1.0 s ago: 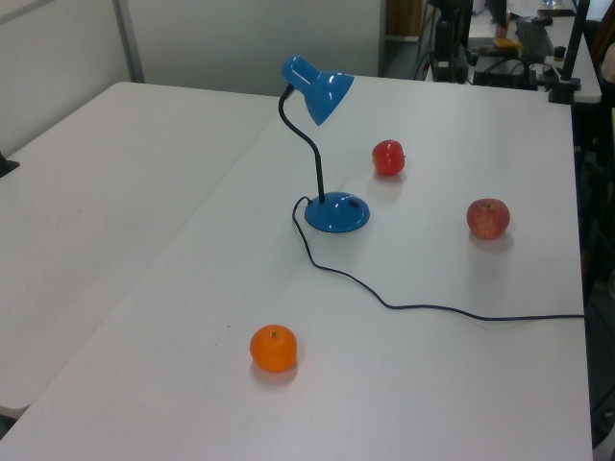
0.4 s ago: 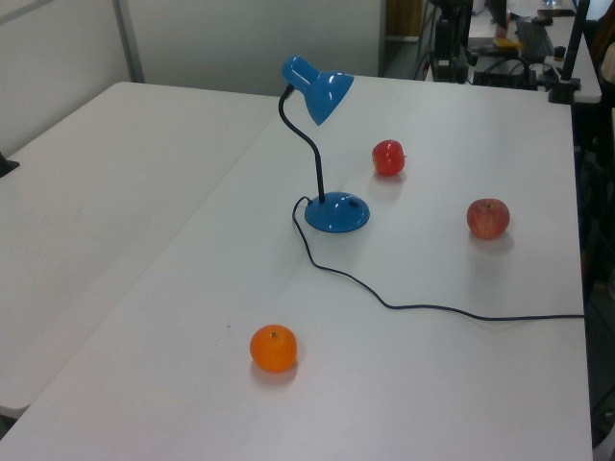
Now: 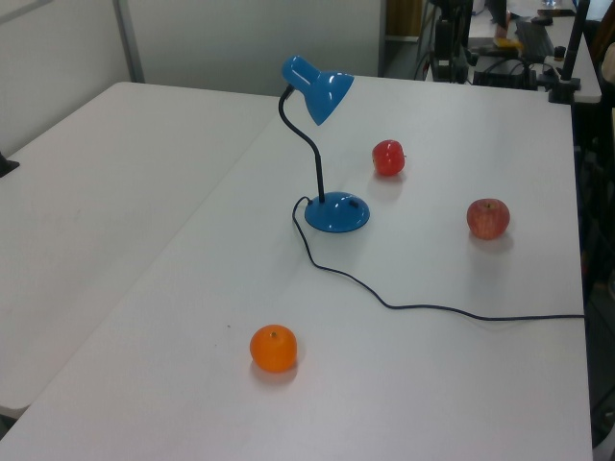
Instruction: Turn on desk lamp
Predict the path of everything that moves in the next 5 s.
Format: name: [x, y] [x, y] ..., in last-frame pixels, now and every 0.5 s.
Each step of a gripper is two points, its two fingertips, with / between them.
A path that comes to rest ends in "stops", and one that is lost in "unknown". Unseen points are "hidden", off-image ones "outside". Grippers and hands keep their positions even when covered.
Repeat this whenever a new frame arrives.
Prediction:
robot gripper: [443, 80]/[443, 77] [444, 81]/[444, 78] [441, 85]/[441, 82] [431, 104]/[432, 101] [413, 138]/[414, 135] [394, 167]/[395, 164] [375, 185]/[377, 183] [361, 195]/[363, 193] [354, 200]/[356, 197] [350, 201]/[352, 198] [349, 201]/[350, 198]

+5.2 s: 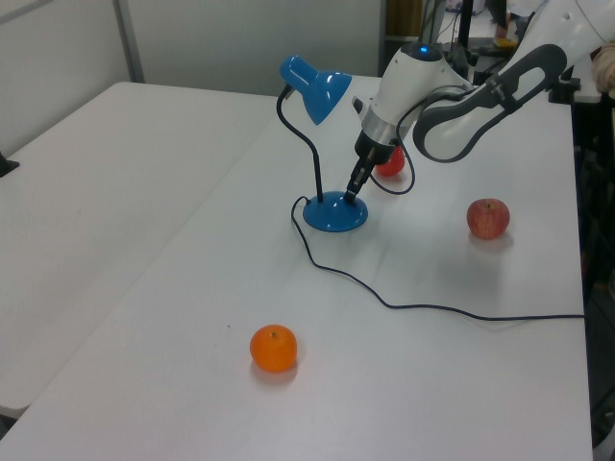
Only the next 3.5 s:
robot gripper: [348, 201]/[350, 198] [346, 201]/[348, 198] [348, 197]/[350, 194] [374, 182]/[376, 179] [418, 143]/[419, 140] [447, 101]/[447, 98] [454, 80]/[454, 77] [450, 79]/[450, 76]

